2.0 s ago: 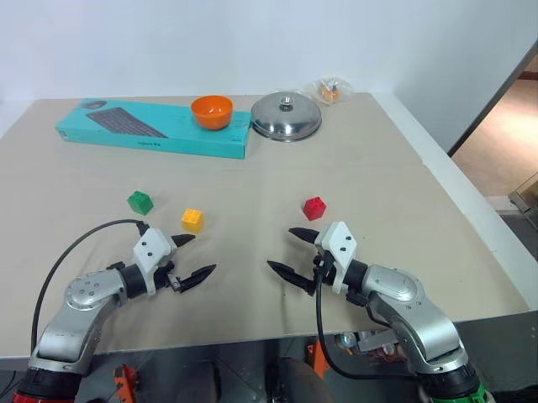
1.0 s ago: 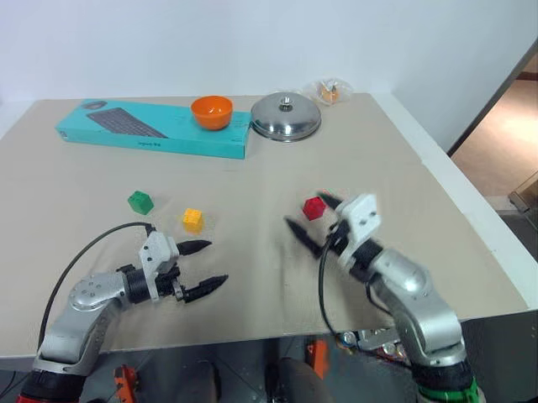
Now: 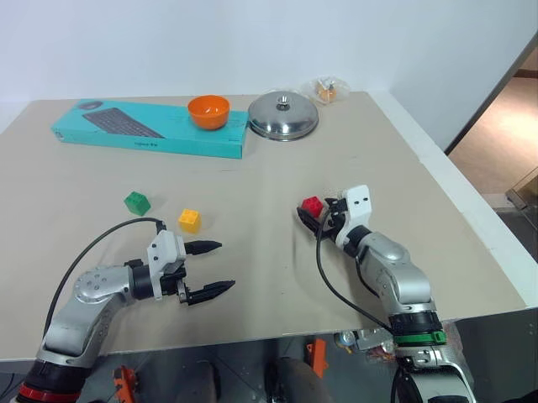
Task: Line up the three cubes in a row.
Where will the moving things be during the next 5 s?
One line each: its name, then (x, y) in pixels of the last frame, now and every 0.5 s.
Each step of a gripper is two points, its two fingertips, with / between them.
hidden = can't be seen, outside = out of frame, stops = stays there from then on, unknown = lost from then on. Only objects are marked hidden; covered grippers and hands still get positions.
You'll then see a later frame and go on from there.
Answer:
red cube: (314, 208) (316, 205) (290, 221) (264, 239) (255, 248) (257, 252) stops
green cube: (138, 203) (138, 203) (138, 203) (138, 203) (138, 203) (138, 203) (138, 203) (138, 203) (138, 203) (142, 207) (163, 224)
left gripper: (222, 244)/(235, 281) (220, 243)/(236, 278) (213, 245)/(229, 281) (207, 252)/(222, 290) (205, 255)/(220, 294) (192, 243)/(212, 276) (160, 216)/(190, 235) (127, 198)/(161, 208) (120, 192)/(152, 201) (129, 203)/(159, 211) (158, 218)/(178, 231)
right gripper: (324, 199)/(297, 208) (322, 200)/(303, 205) (292, 213)/(279, 226) (261, 230)/(255, 248) (248, 238)/(246, 260) (252, 232)/(249, 261) (260, 212)/(251, 252) (264, 201)/(248, 240) (268, 197)/(250, 235) (270, 200)/(254, 238) (269, 217)/(257, 259)

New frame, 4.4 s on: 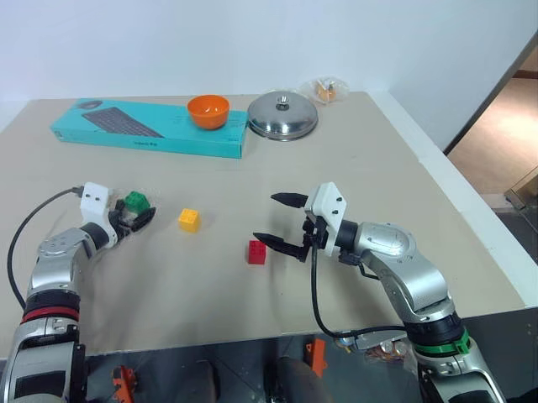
green cube: (138, 203) (159, 221) (180, 238) (197, 249) (209, 254) (220, 256) stops
left gripper: (123, 200)/(156, 207) (152, 215)/(174, 227) (181, 230)/(193, 247) (203, 240)/(208, 260) (215, 245)/(219, 265) (226, 247)/(229, 269) (223, 241)/(226, 269) (201, 225)/(215, 247) (179, 210)/(204, 226) (174, 206)/(202, 217) (177, 209)/(200, 217)
right gripper: (271, 196)/(253, 233) (269, 213)/(256, 255) (267, 230)/(259, 277) (268, 238)/(262, 287) (271, 235)/(263, 283) (272, 235)/(264, 282) (273, 234)/(264, 280) (272, 226)/(262, 270) (272, 218)/(260, 259) stops

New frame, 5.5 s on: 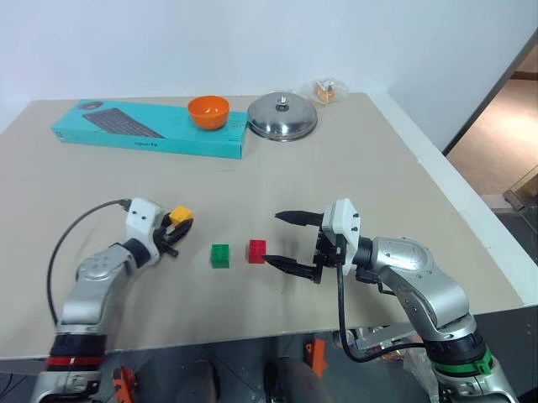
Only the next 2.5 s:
yellow cube: (181, 218) (181, 236) (181, 253) (182, 262) stops
left gripper: (174, 212)/(193, 219) (180, 229)/(192, 240) (185, 245)/(191, 261) (188, 252)/(193, 277) (181, 248)/(187, 282) (173, 209)/(190, 240)

